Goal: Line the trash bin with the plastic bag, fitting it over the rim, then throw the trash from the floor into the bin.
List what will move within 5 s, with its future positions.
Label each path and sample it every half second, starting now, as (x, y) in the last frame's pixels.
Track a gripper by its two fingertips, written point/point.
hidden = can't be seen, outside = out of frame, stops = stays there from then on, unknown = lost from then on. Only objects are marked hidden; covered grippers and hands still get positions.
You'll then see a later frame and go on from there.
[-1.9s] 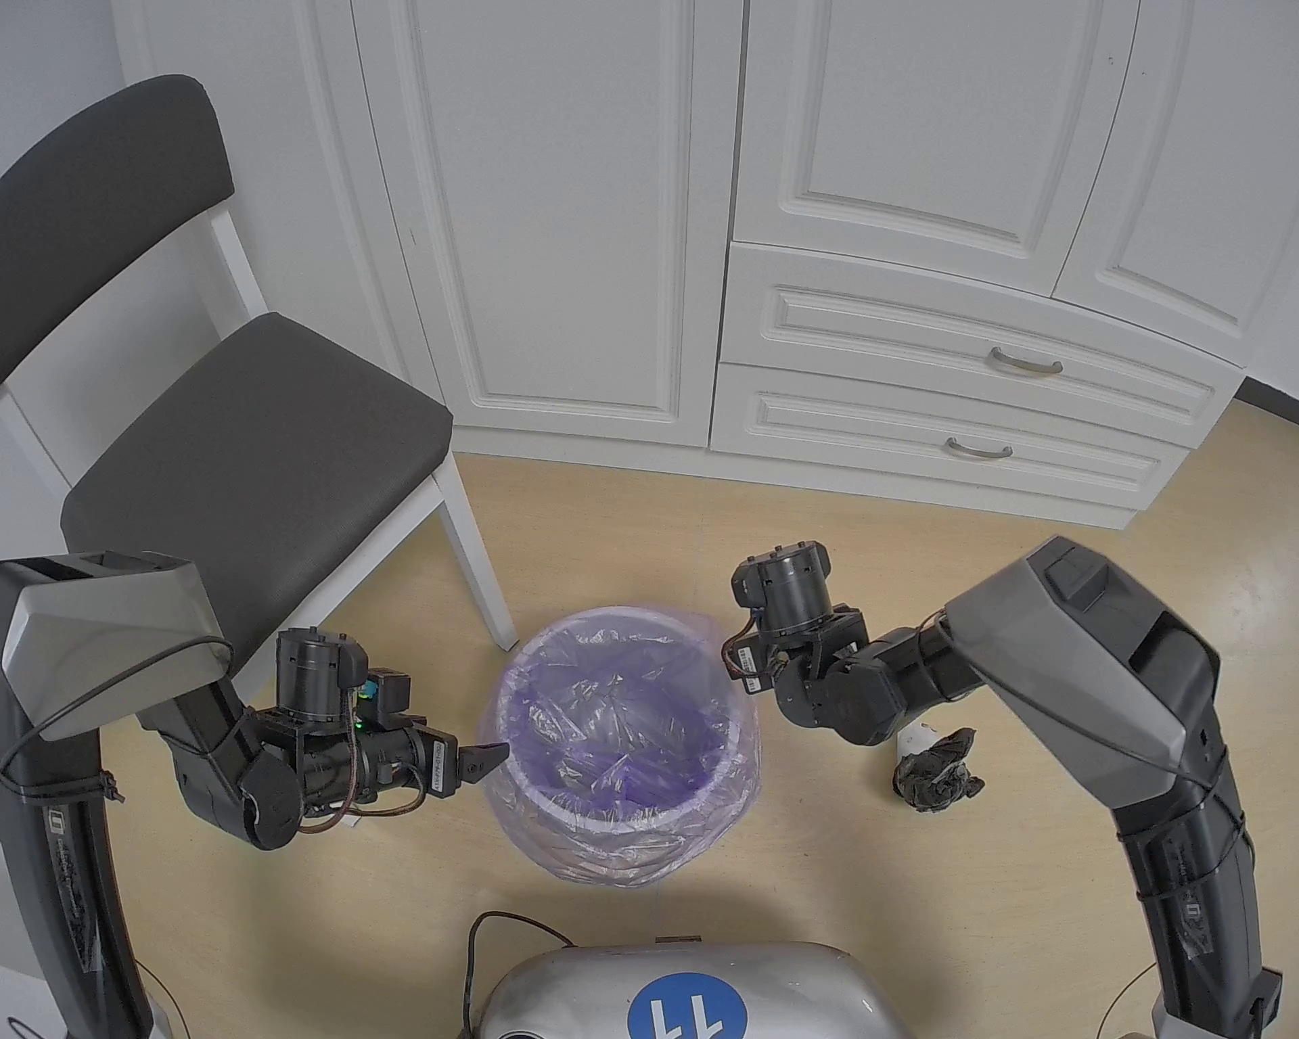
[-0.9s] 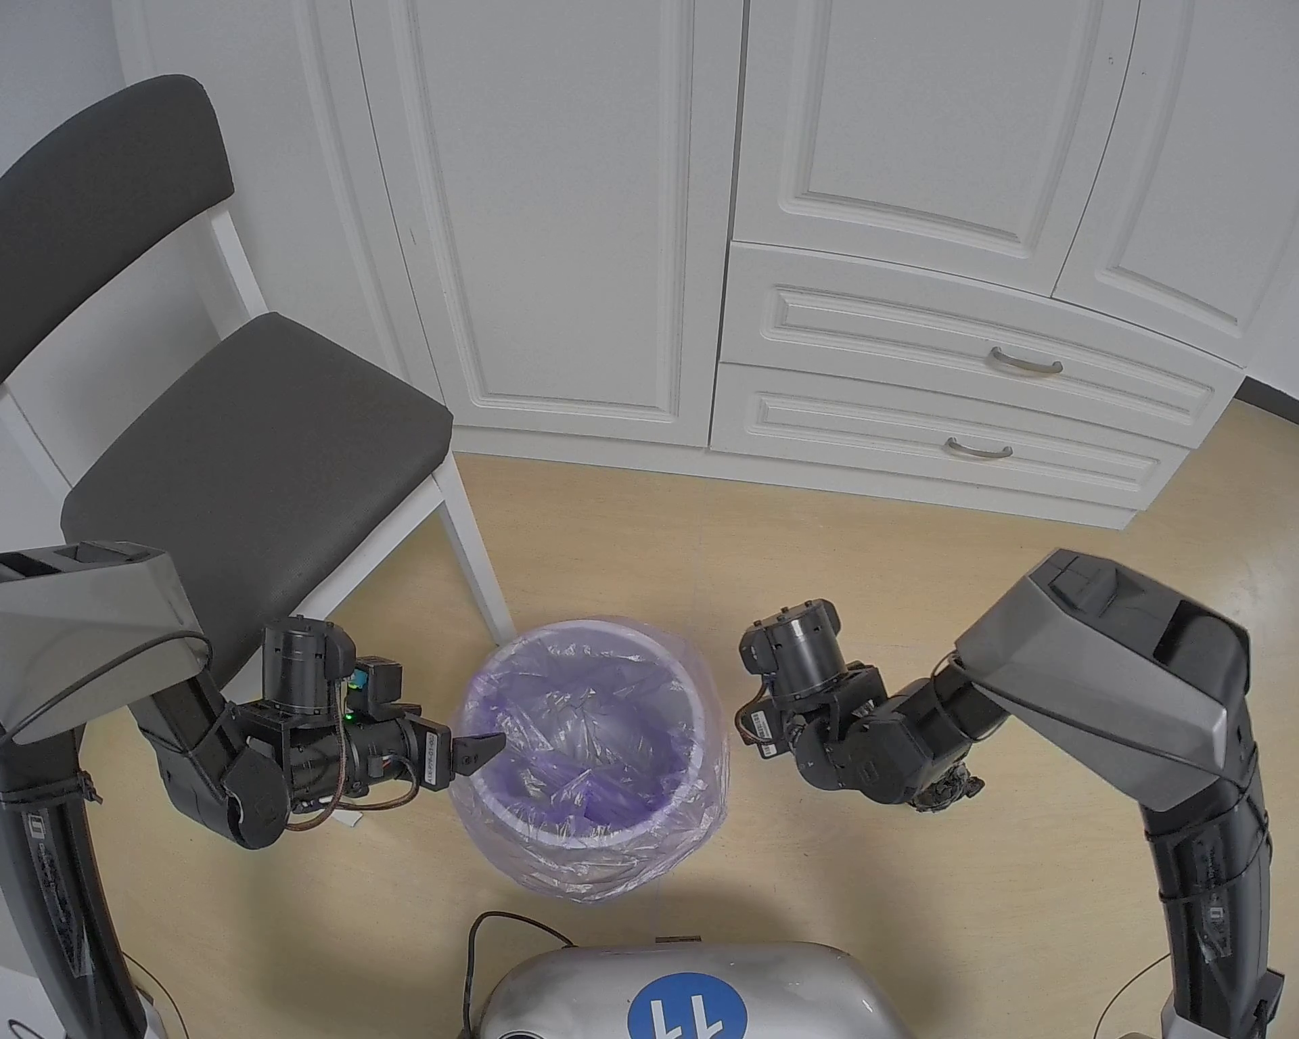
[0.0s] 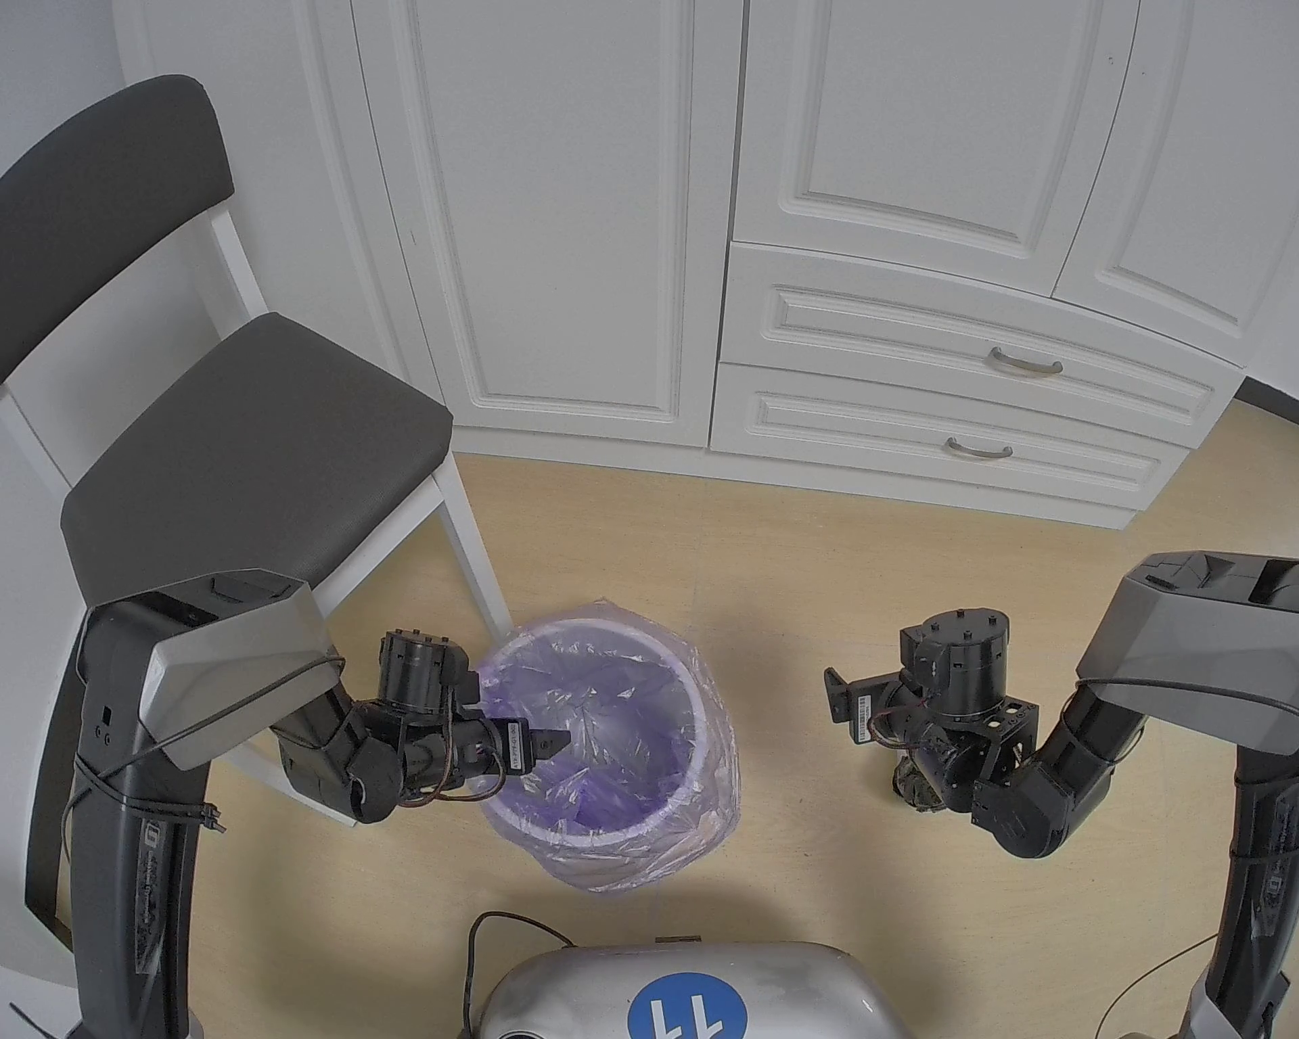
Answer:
crumpled black plastic: (938, 773) (938, 773) (938, 773) (938, 773) (938, 773) (938, 777) (949, 749) (960, 708) (982, 643) (774, 633) (596, 769)
white paper packet: (922, 747) (922, 747) (922, 747) (922, 747) (922, 747) (923, 745) (931, 712) (934, 662) (950, 558) (764, 506) (589, 644)
robot's left gripper: (487, 733)/(566, 734) (461, 748)/(541, 749) (426, 772)/(512, 780) (403, 767)/(491, 776) (386, 769)/(473, 778) (383, 766)/(470, 774) (352, 762)/(443, 769) (324, 744)/(415, 751) (311, 728)/(403, 734) (300, 702)/(395, 713) (317, 702)/(415, 721)
robot's right gripper: (834, 673)/(929, 652) (854, 676)/(946, 653) (916, 718)/(994, 698) (909, 732)/(981, 723) (907, 742)/(978, 740) (919, 763)/(963, 762) (937, 746)/(941, 746) (953, 686)/(957, 686) (977, 600)/(982, 600) (794, 550)/(801, 550) (574, 717)/(579, 717)

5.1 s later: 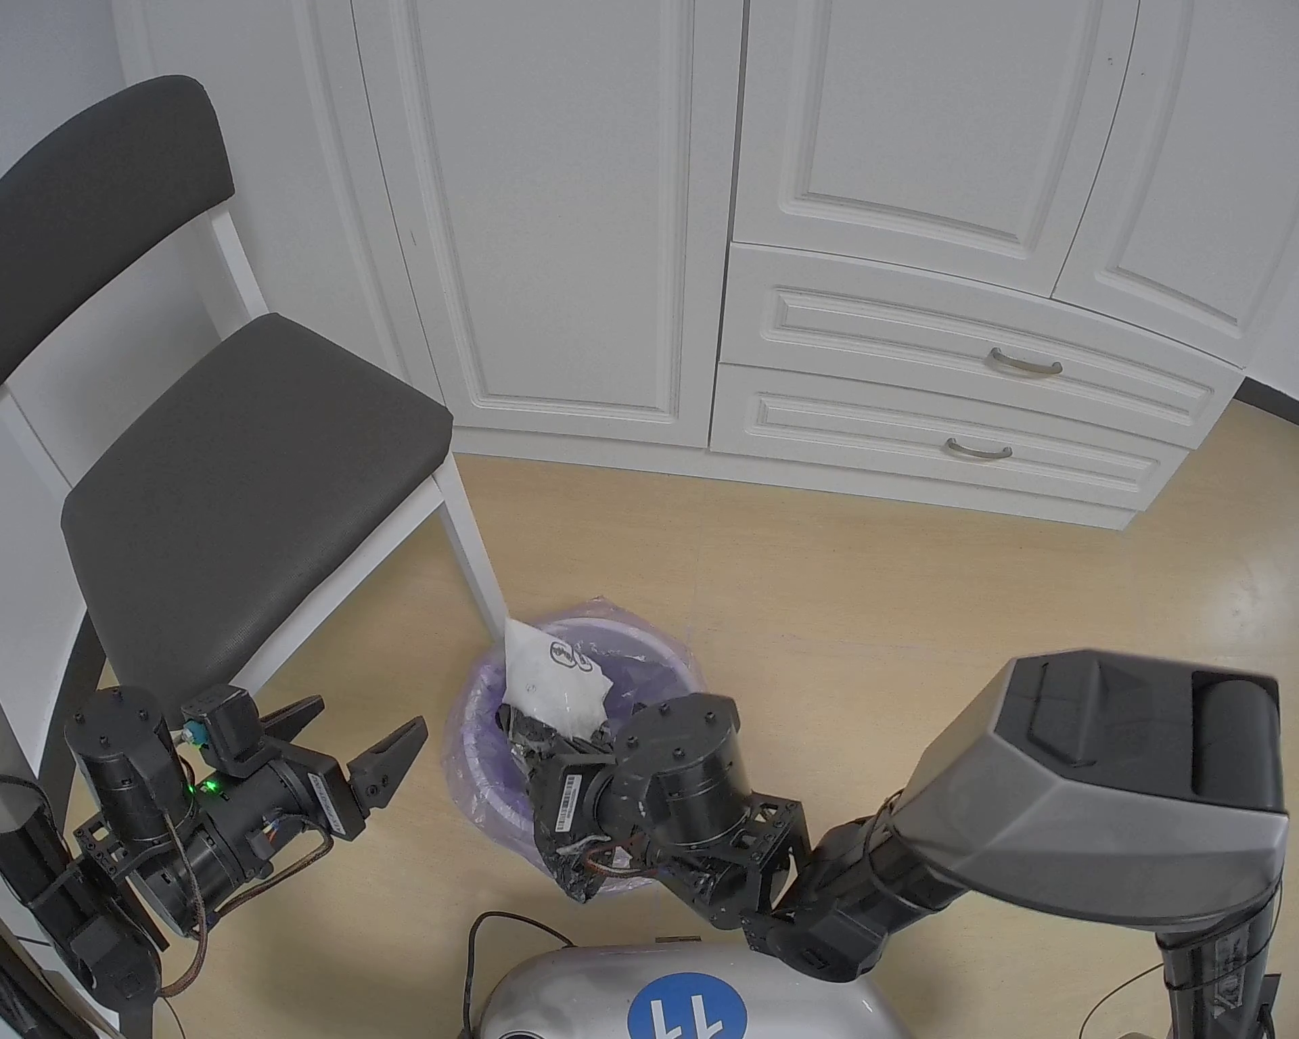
crumpled black plastic: (562, 804) (574, 800) (583, 805) (589, 802) (593, 793) (597, 783) stops
white paper packet: (554, 682) (564, 688) (569, 702) (573, 709) (578, 711) stops
robot's left gripper: (320, 703)/(418, 723) (325, 709)/(424, 729) (333, 721)/(432, 745) (337, 730)/(436, 754) (339, 735)/(438, 759) (334, 729)/(434, 753) (349, 698)/(459, 732) (184, 567)/(269, 556) (32, 511)/(103, 478) outside/(16, 507) outside
robot's right gripper: (565, 743)/(571, 743) (575, 745)/(581, 745) (588, 775)/(593, 774) (581, 740)/(585, 739) (574, 750)/(609, 745) (567, 688)/(659, 677) (727, 661)/(835, 640) (967, 524)/(1067, 515) (1145, 481)/(1227, 467) outside outside

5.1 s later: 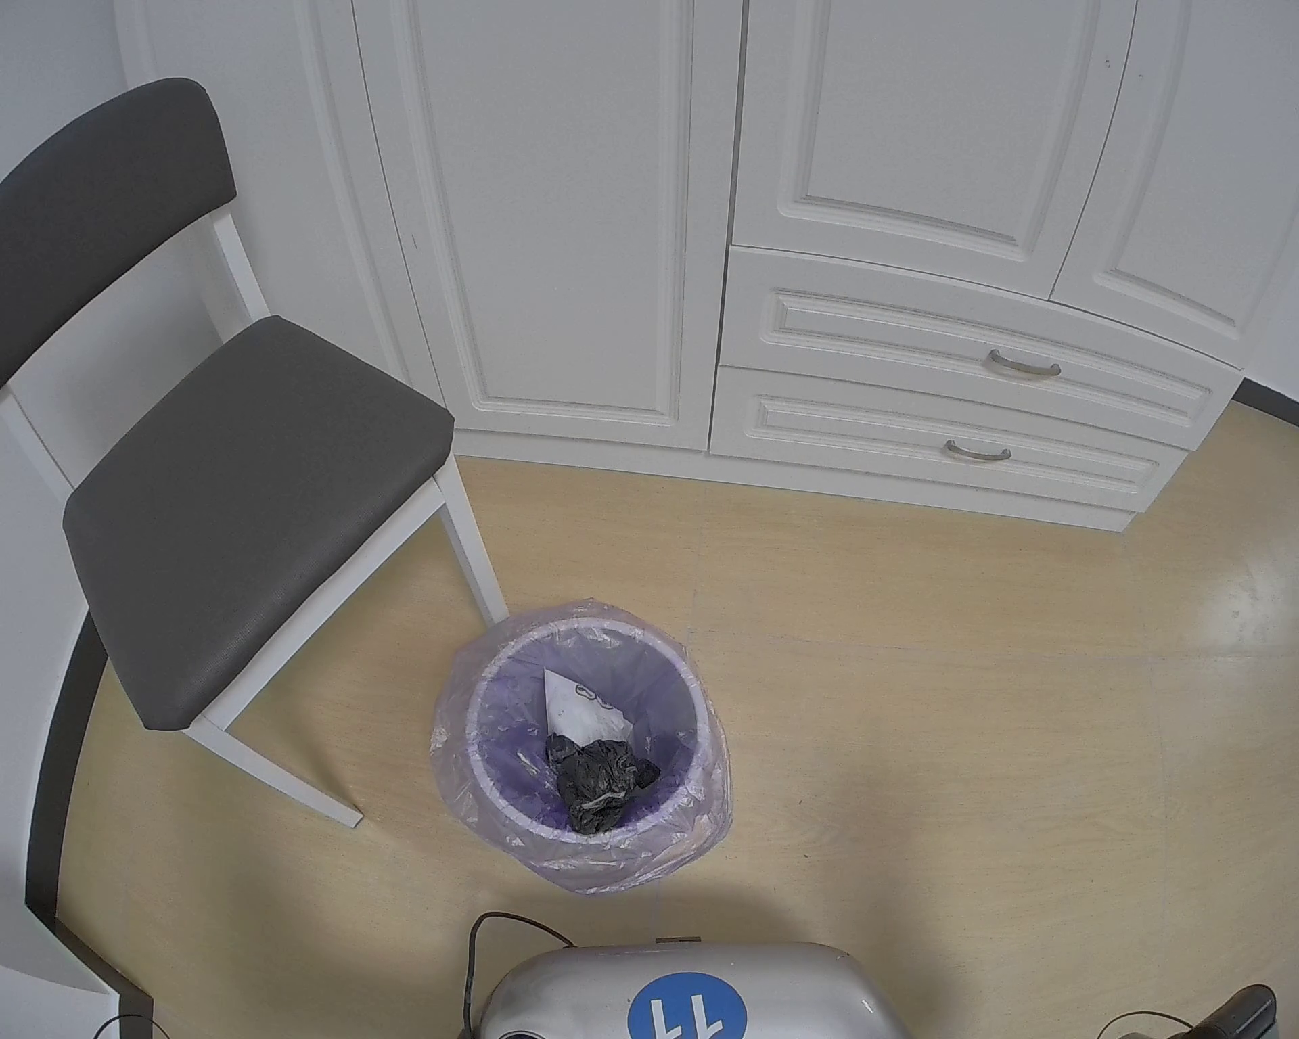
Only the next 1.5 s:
robot's left gripper: outside (18, 825)/(99, 862) (65, 875)/(149, 916) (56, 879)/(139, 914)
robot's right gripper: outside outside (1250, 843)/outside (1244, 848)/outside

